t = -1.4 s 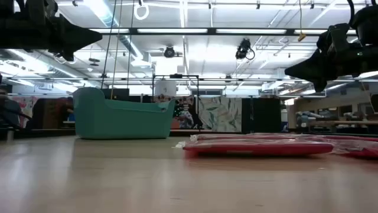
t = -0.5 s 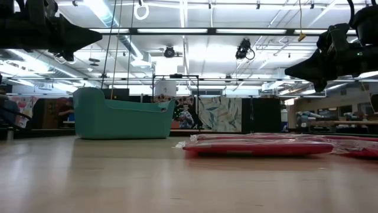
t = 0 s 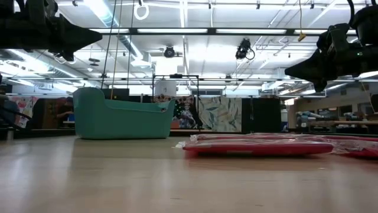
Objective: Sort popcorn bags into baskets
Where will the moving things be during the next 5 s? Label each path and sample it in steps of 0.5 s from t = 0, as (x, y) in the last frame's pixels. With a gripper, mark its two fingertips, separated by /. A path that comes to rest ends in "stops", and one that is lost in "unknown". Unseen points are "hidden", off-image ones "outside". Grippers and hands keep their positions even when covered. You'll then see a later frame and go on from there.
robot's left gripper: (102, 36)/(102, 36) (102, 36)/(102, 36) (102, 36)/(102, 36) (102, 31)/(102, 30) (76, 2)/(76, 1) (105, 37)/(105, 36) (146, 59)/(145, 53) (187, 97)/(187, 95) (210, 111)/(213, 113) (220, 121)/(225, 125) (222, 132)/(226, 138)
robot's right gripper: (285, 72)/(285, 73) (285, 72)/(285, 73) (285, 72)/(285, 73) (285, 72)/(285, 73) (284, 62)/(284, 63) (282, 63)/(282, 64) (275, 61)/(275, 62) (272, 43)/(271, 44) (262, 53)/(262, 54) stops

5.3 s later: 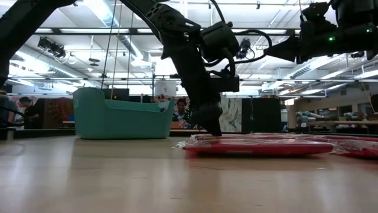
red wrapped popcorn bag: (229, 137) (229, 135) (228, 132) (220, 124) (184, 96) (148, 68) (140, 88) (133, 107) hidden hidden hidden
robot's left gripper: (220, 130)/(222, 138) (215, 133)/(215, 143) (212, 140)/(212, 144) (208, 114)/(208, 115) (183, 72)/(184, 72) (139, 61)/(140, 61) (124, 86)/(124, 86) (120, 106)/(120, 107) (133, 94)/(138, 97) (184, 99)/(187, 98) (219, 122)/(223, 123)
robot's right gripper: (263, 52)/(264, 52) (263, 51)/(264, 52) (263, 51)/(263, 51) (263, 49)/(264, 50) (264, 42)/(264, 43) (263, 43)/(264, 44) (263, 44)/(263, 44) stops

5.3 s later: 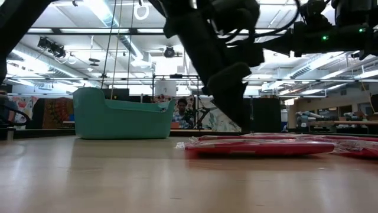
red wrapped popcorn bag: (245, 141) (245, 141) (243, 140) (240, 139) (221, 123) (185, 93) (148, 83) (134, 100) hidden hidden hidden
robot's left gripper: (246, 125)/(250, 127) (250, 133)/(255, 136) (245, 140)/(248, 147) (240, 145)/(240, 146) (228, 115)/(229, 116) (194, 81)/(194, 81) (147, 75)/(147, 75) (133, 100)/(133, 100) (131, 104)/(132, 107) (173, 97)/(174, 98) (218, 113)/(218, 111)

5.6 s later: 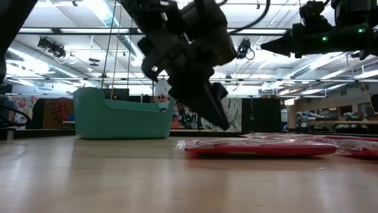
red wrapped popcorn bag: (260, 149) (237, 143) (211, 140) (206, 140) (206, 140) (206, 140) (204, 139) (198, 134) (177, 115) (144, 100) (130, 99)
robot's left gripper: (229, 127)/(223, 124) (213, 148)/(210, 149) (195, 132)/(196, 133) (227, 116)/(231, 117) (221, 132)/(230, 138) (220, 132)/(227, 145) (205, 132)/(210, 145) (199, 141)/(200, 142) (183, 102)/(183, 102) (145, 79)/(145, 80) (129, 102)/(129, 103)

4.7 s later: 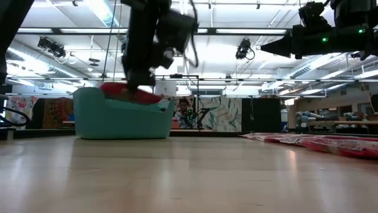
red wrapped popcorn bag: (131, 93) (131, 102) hidden hidden hidden hidden hidden hidden hidden hidden hidden
red wrapped popcorn bag: (294, 140) (294, 140) (294, 140) (294, 140) (294, 140) (294, 140) (294, 140) (290, 139) (251, 139) (224, 140) (221, 139)
robot's left gripper: (132, 92)/(133, 93) (131, 102)/(131, 102) (131, 100)/(134, 105) (188, 94)/(191, 94) (243, 113)/(245, 113) (277, 105)/(281, 105) (286, 123)/(288, 123) (294, 141)/(296, 142) (237, 140)/(238, 140) (212, 114)/(212, 114) (231, 131)/(232, 137)
robot's right gripper: (261, 48)/(261, 48) (261, 48)/(261, 48) (261, 48)/(261, 48) (261, 48)/(261, 48) (263, 51)/(264, 51) (277, 43)/(278, 43) (278, 31)/(278, 31) stops

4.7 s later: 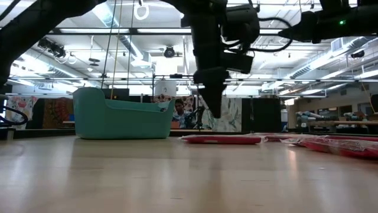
red wrapped popcorn bag: (223, 140) (220, 139) (218, 138) (196, 116) (161, 79) (144, 78) (133, 94) hidden hidden hidden hidden
robot's left gripper: (220, 118)/(220, 119) (228, 135)/(228, 144) (224, 140)/(224, 145) (208, 109)/(208, 110) (168, 69)/(169, 69) (156, 71)/(157, 71) (137, 90)/(137, 91) (127, 108)/(129, 111) (161, 81)/(164, 84) (204, 98)/(208, 101) (259, 109)/(265, 110)

